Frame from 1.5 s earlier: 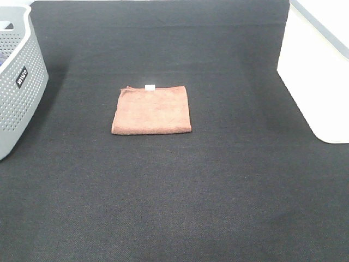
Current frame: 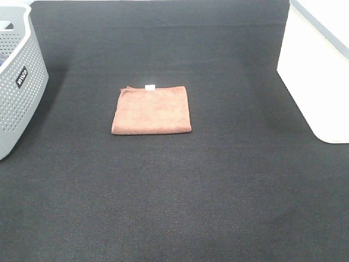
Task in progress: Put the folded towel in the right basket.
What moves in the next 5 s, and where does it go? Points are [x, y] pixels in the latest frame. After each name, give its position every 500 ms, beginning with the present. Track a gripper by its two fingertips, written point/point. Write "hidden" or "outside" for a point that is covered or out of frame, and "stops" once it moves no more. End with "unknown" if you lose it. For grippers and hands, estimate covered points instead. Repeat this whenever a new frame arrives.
black robot gripper: outside outside outside outside outside outside outside outside [227, 41]/[264, 38] [189, 83]/[219, 88] [183, 94]/[207, 103]

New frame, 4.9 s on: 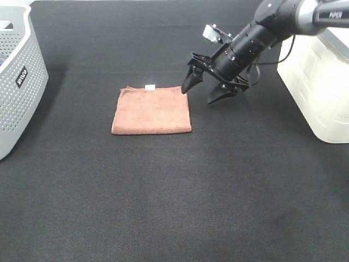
folded orange towel: [152, 111] [151, 111] [151, 111] [159, 104] [191, 81] [259, 41] [324, 8] [344, 30] hidden hidden hidden
black robot gripper: [183, 93]/[209, 103] [180, 100]/[197, 106] [176, 108]/[185, 109] [177, 97]/[181, 96] [188, 58]/[191, 59] outside outside outside outside outside outside

